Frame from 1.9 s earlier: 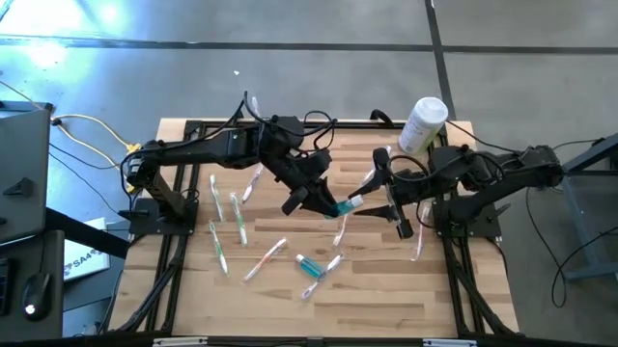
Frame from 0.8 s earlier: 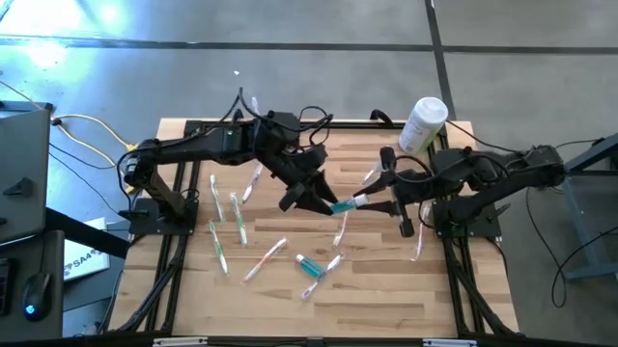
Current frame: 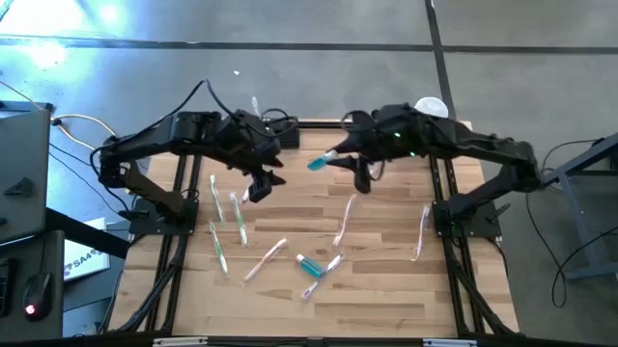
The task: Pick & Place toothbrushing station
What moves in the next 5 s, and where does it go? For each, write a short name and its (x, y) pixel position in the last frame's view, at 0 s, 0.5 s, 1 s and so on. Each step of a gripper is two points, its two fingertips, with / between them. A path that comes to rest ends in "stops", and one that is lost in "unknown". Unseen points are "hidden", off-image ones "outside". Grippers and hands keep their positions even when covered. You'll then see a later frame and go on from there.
small teal bottle with white cap: (323, 160) (308, 149) (307, 152) (306, 156) (306, 156) (303, 153) (302, 139) (304, 131) (309, 132) (313, 132) (320, 137)
robot's left gripper: (282, 165)/(285, 181) (270, 141)/(274, 158) (297, 146)/(299, 163) (304, 155)/(304, 172) (305, 159)/(305, 167) (306, 156)/(306, 162) (304, 136)/(304, 142) (311, 132)/(312, 138) (320, 139)/(320, 145) (319, 139)/(319, 147) (313, 140)/(313, 157)
robot's right gripper: (327, 162)/(327, 155) (311, 151)/(312, 145) (310, 155)/(310, 149) (309, 158)/(310, 151) (309, 158)/(310, 152) (312, 152)/(315, 138) (325, 142)/(329, 125) (314, 140)/(317, 122) (308, 144)/(310, 127) (309, 137)/(309, 132) (320, 141)/(321, 136)

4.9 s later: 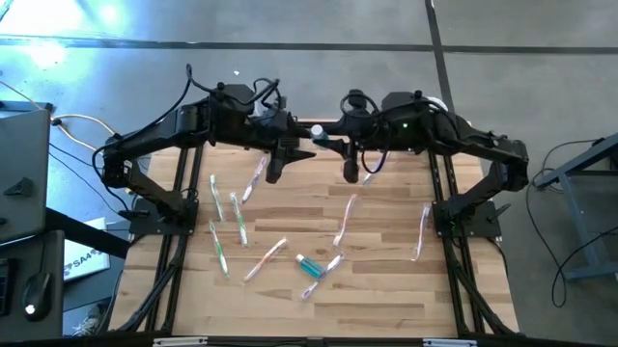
small teal bottle with white cap: (319, 135) (326, 143) (329, 149) (329, 149) (329, 149) (329, 149) (329, 148) (324, 148) (297, 136) (269, 120) (269, 123)
robot's left gripper: (316, 139)/(316, 156) (313, 135)/(314, 153) (323, 137)/(324, 155) (324, 137)/(325, 152) (326, 144)/(326, 153) (329, 145)/(330, 156) (329, 146)/(330, 154) (326, 144)/(326, 151) (295, 125)/(297, 131) (272, 112)/(277, 115) (262, 115)/(267, 118)
robot's right gripper: (315, 140)/(316, 134) (324, 149)/(325, 143) (322, 153)/(322, 148) (322, 154)/(322, 148) (323, 154)/(323, 149) (324, 155)/(324, 150) (324, 156)/(325, 147) (335, 152)/(340, 132) (370, 155)/(377, 136) (375, 176)/(381, 158) (375, 176)/(383, 159)

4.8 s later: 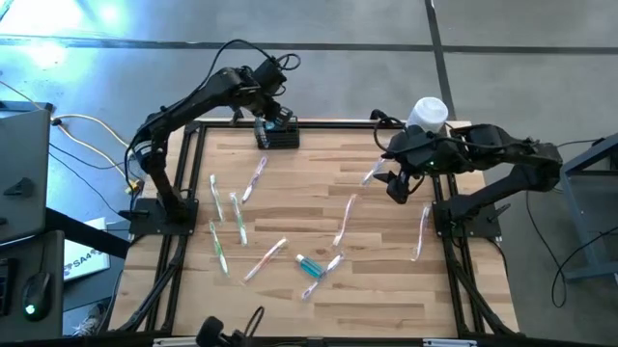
robot's left gripper: (268, 110)/(273, 113) (270, 121)/(275, 123) (273, 118)/(278, 120) (270, 116)/(275, 117) (271, 122)/(276, 123) (271, 121)/(276, 122) (273, 121)/(278, 123) (274, 121)/(278, 124) stops
robot's right gripper: (374, 177)/(381, 159) (375, 177)/(383, 159) (375, 177)/(382, 158) (373, 176)/(380, 158) (372, 177)/(379, 159) (372, 177)/(379, 159) (372, 176)/(379, 158) (371, 171)/(379, 153) (372, 164)/(380, 147) (372, 157)/(380, 140) (372, 152)/(381, 136)

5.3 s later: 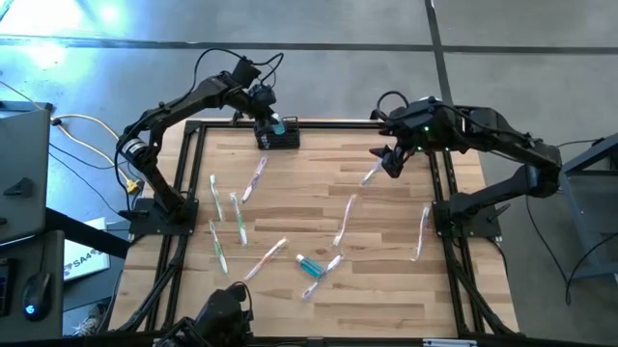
small teal bottle with white cap: (277, 124) (277, 124) (277, 124) (279, 124) (281, 128) (282, 131) stops
robot's left gripper: (277, 118)/(278, 122) (277, 119)/(278, 123) (276, 119)/(277, 123) (277, 119)/(277, 123) (282, 123)/(282, 128) (282, 128)/(282, 132) stops
robot's right gripper: (370, 151)/(378, 135) (371, 146)/(380, 130) (370, 145)/(378, 129) (369, 143)/(377, 128) (368, 143)/(376, 127) (369, 139)/(377, 124) stops

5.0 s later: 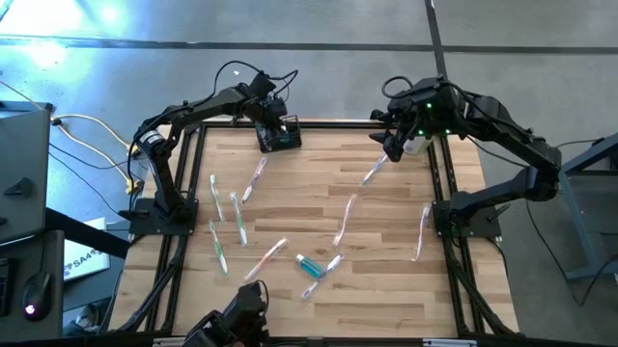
wrapped blue and white toothbrush: (377, 166) (377, 166) (377, 166) (377, 166) (377, 166) (377, 166) (377, 166) (377, 166) (382, 168) (381, 164) (375, 153)
robot's left gripper: (283, 126)/(284, 133) (282, 124)/(284, 130) (277, 109)/(280, 115) (275, 121)/(279, 127) (283, 145)/(286, 153) (285, 161)/(289, 169) (278, 164)/(281, 173) (279, 163)/(281, 173) (279, 163)/(281, 173) (279, 162)/(280, 172) (287, 153)/(288, 161)
robot's right gripper: (369, 136)/(377, 121) (370, 137)/(377, 122) (375, 142)/(384, 127) (389, 158)/(403, 152) (378, 165)/(393, 165) (378, 162)/(393, 164) (371, 163)/(384, 168) (373, 170)/(386, 175) (384, 177)/(385, 177) (383, 177)/(384, 177) (368, 159)/(368, 159)

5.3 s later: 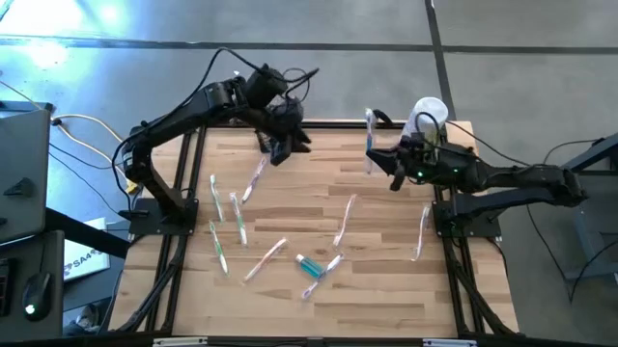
wrapped blue and white toothbrush: (370, 142) (369, 154) (368, 165) (367, 174) (366, 178) (345, 160) (319, 138) (296, 116) (288, 105) (292, 105) (293, 109)
robot's left gripper: (311, 144)/(311, 152) (348, 146)/(348, 155) (370, 155)/(369, 163) (374, 166)/(374, 174) (374, 169)/(374, 170) (352, 157)/(352, 158) (323, 123)/(323, 124) (297, 102)/(297, 102) (288, 93)/(288, 93) (292, 95)/(293, 95) (292, 99)/(292, 100)
robot's right gripper: (366, 152)/(366, 151) (364, 161)/(364, 160) (363, 170)/(363, 169) (362, 179)/(362, 178) (362, 188)/(361, 182) (373, 190)/(371, 179) (375, 190)/(374, 178) (374, 177)/(375, 166) (377, 153)/(380, 142) (379, 145)/(382, 135) (376, 145)/(380, 136)

